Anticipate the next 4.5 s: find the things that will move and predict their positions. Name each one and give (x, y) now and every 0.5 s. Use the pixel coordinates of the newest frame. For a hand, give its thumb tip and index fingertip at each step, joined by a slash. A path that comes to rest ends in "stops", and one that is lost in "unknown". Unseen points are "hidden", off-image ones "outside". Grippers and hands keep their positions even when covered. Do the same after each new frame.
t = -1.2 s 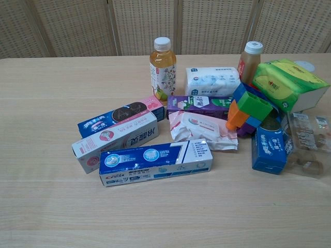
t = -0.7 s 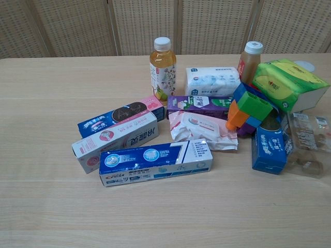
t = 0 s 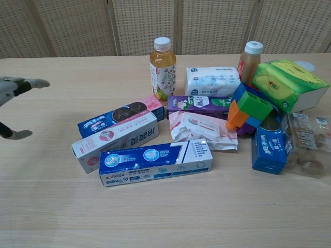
blue and pink Oreo box: (122, 120) (122, 120) (127, 120) (130, 120) (129, 117) (124, 111) (123, 112) (123, 112) (123, 112) (117, 105)
white and pink toothpaste box: (115, 141) (115, 141) (123, 142) (130, 143) stops
blue and white toothpaste box: (156, 162) (156, 162) (158, 168) (160, 174) stops
five-fingered robot hand: (31, 133)/(49, 84) (74, 136)/(88, 91) (92, 143)/(110, 99) (103, 147)/(122, 103) (99, 138)/(113, 92) (74, 111)/(80, 64) (65, 104)/(68, 58) (93, 121)/(99, 79) (110, 122)/(114, 93) (109, 114)/(112, 92)

